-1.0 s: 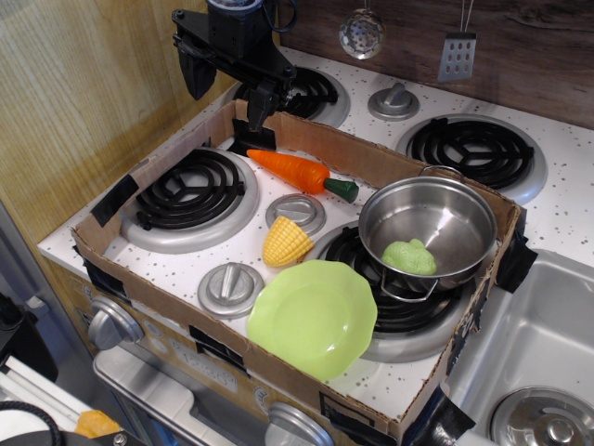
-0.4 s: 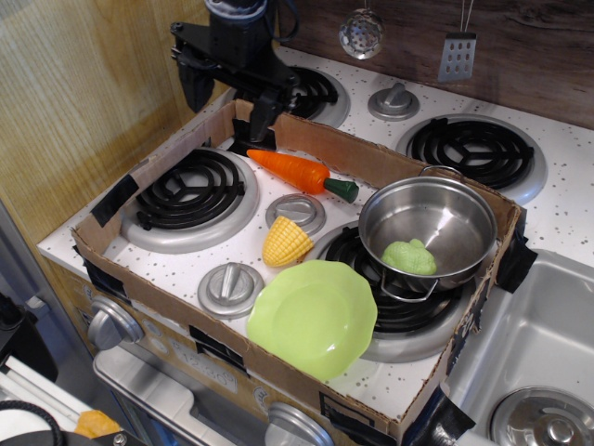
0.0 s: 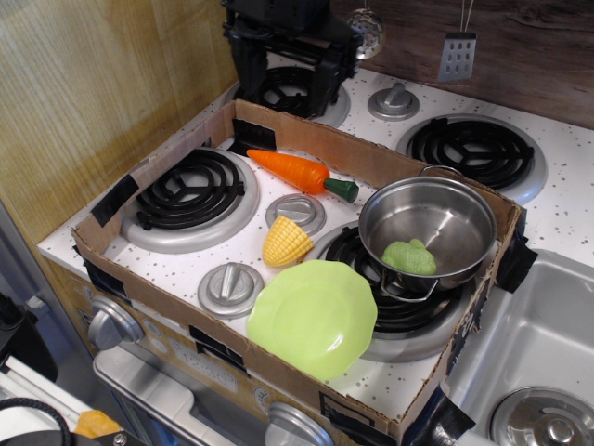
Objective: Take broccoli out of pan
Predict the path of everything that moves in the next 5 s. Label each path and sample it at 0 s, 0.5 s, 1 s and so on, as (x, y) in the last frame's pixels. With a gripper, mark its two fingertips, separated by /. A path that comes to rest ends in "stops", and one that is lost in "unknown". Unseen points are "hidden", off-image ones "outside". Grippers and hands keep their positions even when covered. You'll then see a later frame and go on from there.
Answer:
green toy broccoli: (409, 258) (409, 258) (409, 258) (415, 259) (426, 263) (426, 263) (426, 263) (424, 223) (384, 135) (285, 146) (201, 215)
black robot gripper: (251, 98)/(317, 115) (323, 157)/(403, 162) (362, 224)/(441, 221) (376, 244)/(454, 238) (383, 267)/(461, 259) (397, 261)/(447, 255) (411, 255)/(433, 251) (409, 213)/(432, 209) (368, 119)/(394, 116) (270, 130)/(297, 127) (192, 201)/(217, 198)

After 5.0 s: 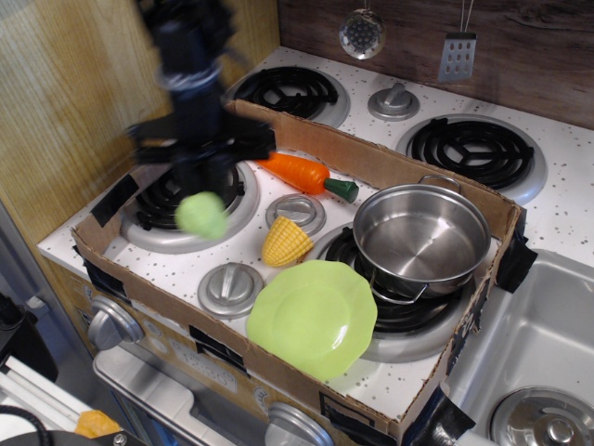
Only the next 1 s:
green toy broccoli: (201, 215) (174, 261) (173, 274)
black robot gripper: (192, 201)/(217, 198) (154, 242)/(181, 241) (131, 232)/(200, 236)

